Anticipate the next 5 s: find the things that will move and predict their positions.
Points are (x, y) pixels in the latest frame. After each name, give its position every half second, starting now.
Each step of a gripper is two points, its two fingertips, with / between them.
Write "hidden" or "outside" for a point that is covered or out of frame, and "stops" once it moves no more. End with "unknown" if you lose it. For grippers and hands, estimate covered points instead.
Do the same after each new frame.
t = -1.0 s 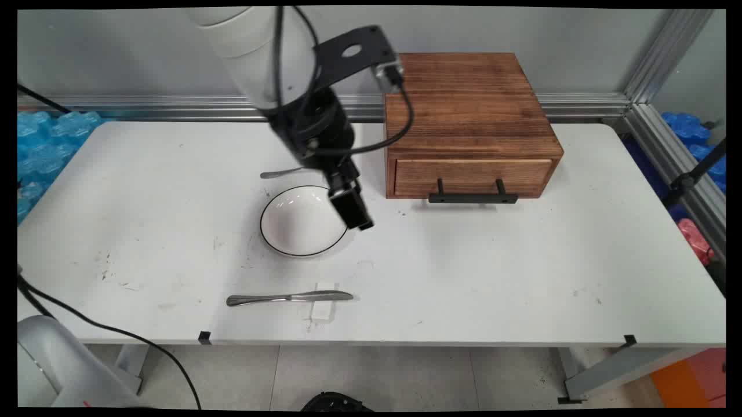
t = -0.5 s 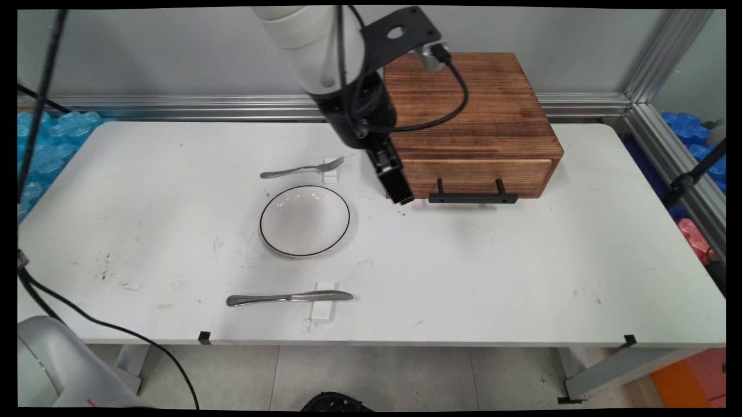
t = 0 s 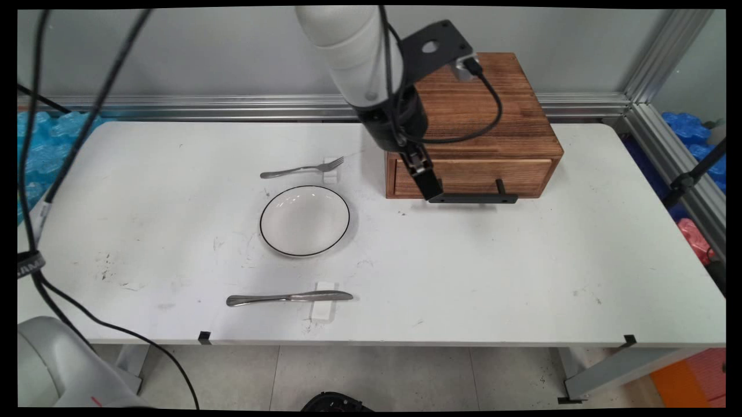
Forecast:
wooden drawer with black handle: (461, 136) (461, 136) (461, 136) (461, 136) (461, 136) (461, 136) (462, 140) (464, 147) (466, 156) (469, 167) (472, 180)
black robot gripper: (435, 198)/(417, 162) (454, 202)/(439, 165) (474, 213)/(460, 174) (484, 225)/(471, 182) (485, 234)/(473, 190) (484, 238)/(473, 194) (489, 247)/(478, 202) (496, 258)/(483, 211) (499, 273)/(486, 224) (505, 291)/(490, 239) (511, 312)/(495, 256)

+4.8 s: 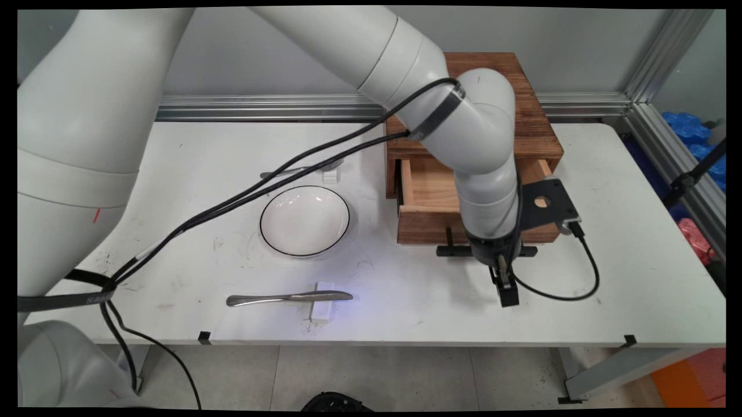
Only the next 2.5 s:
wooden drawer with black handle: (471, 175) (473, 187) (476, 199) (479, 211) (481, 220) (484, 229)
black robot gripper: (509, 303)/(494, 249) (514, 325)/(498, 268) (519, 345)/(502, 285) (522, 366)/(505, 302) (524, 385)/(507, 316) (526, 401)/(509, 330)

